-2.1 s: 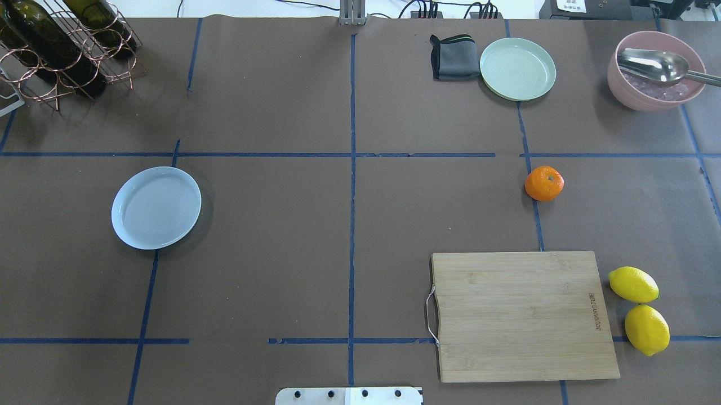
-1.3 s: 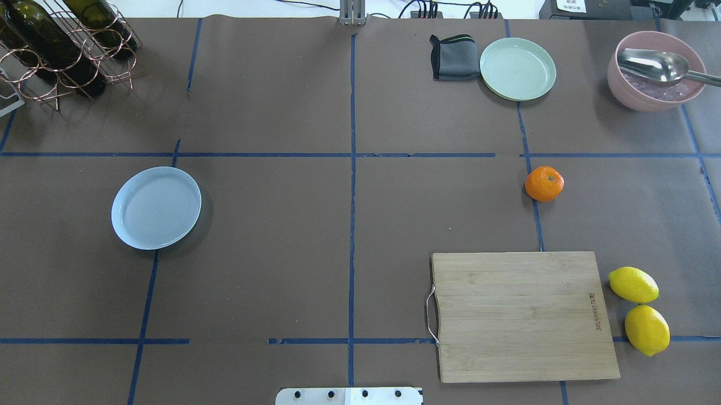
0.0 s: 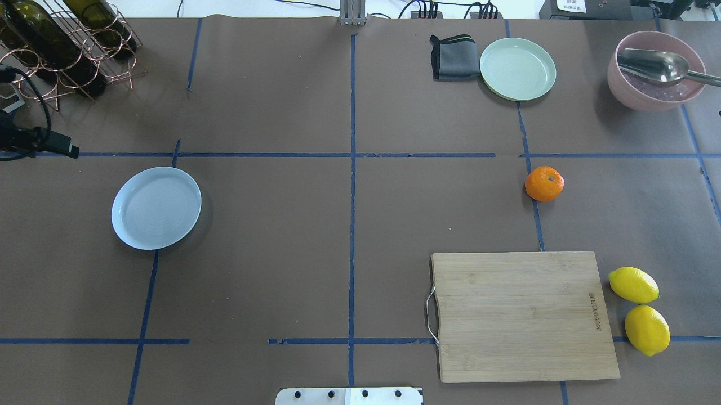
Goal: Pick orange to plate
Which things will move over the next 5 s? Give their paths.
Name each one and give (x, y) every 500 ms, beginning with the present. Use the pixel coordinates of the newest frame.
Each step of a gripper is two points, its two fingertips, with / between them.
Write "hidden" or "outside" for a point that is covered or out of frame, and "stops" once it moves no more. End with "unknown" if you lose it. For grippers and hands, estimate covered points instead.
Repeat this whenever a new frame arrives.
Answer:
light blue plate: (157, 208) (157, 208) (157, 208) (157, 208) (157, 208) (158, 208) (150, 194) (174, 150) (264, 132) (336, 168) (359, 195)
robot's left gripper: (35, 152)/(76, 153) (82, 188)/(122, 187) (91, 199)/(130, 200) (96, 205)/(133, 206) (105, 207)/(130, 208) (118, 207)/(122, 207) (106, 197)/(108, 198) (109, 128)/(111, 128) (221, 134)/(222, 134) (300, 183)/(301, 182) (318, 208)/(319, 208)
robot's right gripper: outside outside (720, 111)/outside (720, 110)/outside (720, 110)/outside (720, 110)/outside (719, 109)/outside (716, 106)/outside (702, 102)/outside (678, 101)/(719, 100) (672, 101)/(712, 100)

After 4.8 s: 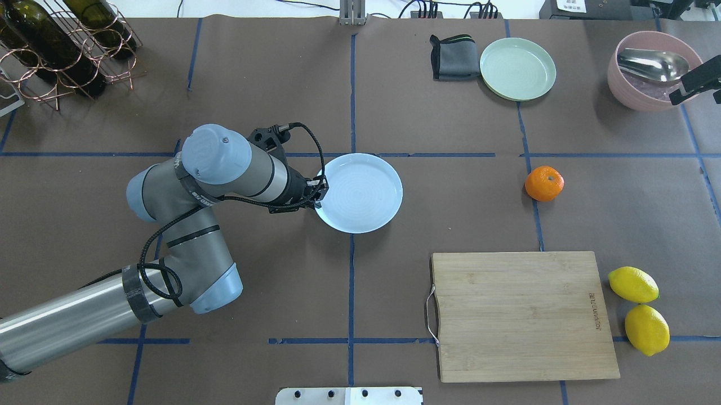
light blue plate: (358, 192) (361, 200) (364, 207) stops
orange: (544, 183) (544, 183) (544, 183) (544, 183) (544, 183) (544, 183) (544, 183) (534, 180) (505, 163) (456, 178) (406, 192)
robot's left gripper: (315, 203)/(316, 203) (310, 209)/(326, 203) (275, 185)/(312, 172) (223, 158)/(267, 153) (186, 133)/(233, 133) (183, 130)/(230, 130) (182, 130)/(229, 130) (181, 131)/(228, 131) (162, 114)/(210, 119) (104, 101)/(152, 116) (52, 91)/(101, 111)
robot's right gripper: (673, 101)/(714, 99) (664, 104)/(705, 102) (611, 117)/(654, 116) (552, 149)/(593, 147) (533, 172)/(573, 168) (526, 184)/(566, 179) (522, 184)/(560, 179) (521, 182)/(552, 177) (485, 159)/(516, 154) (428, 160)/(461, 157) (365, 190)/(398, 187)

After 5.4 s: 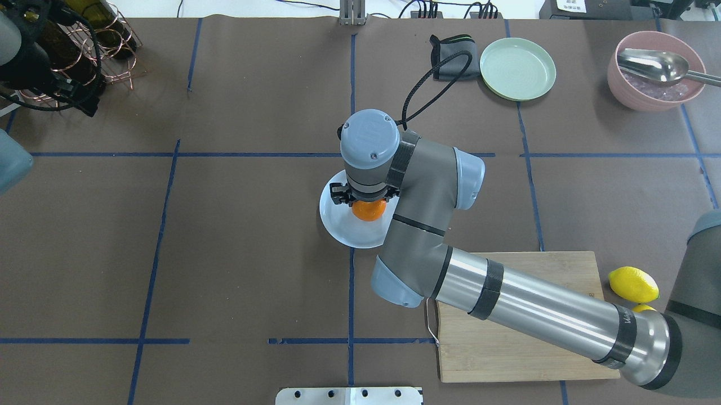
robot's left gripper: (42, 90)/(91, 110) (40, 88)/(88, 109) outside/(32, 95) outside outside outside outside outside outside outside outside
robot's right gripper: (354, 202)/(386, 198) (342, 190)/(383, 186) (389, 155)/(434, 150) (513, 117)/(557, 109) (646, 106)/(687, 95) outside outside outside stops

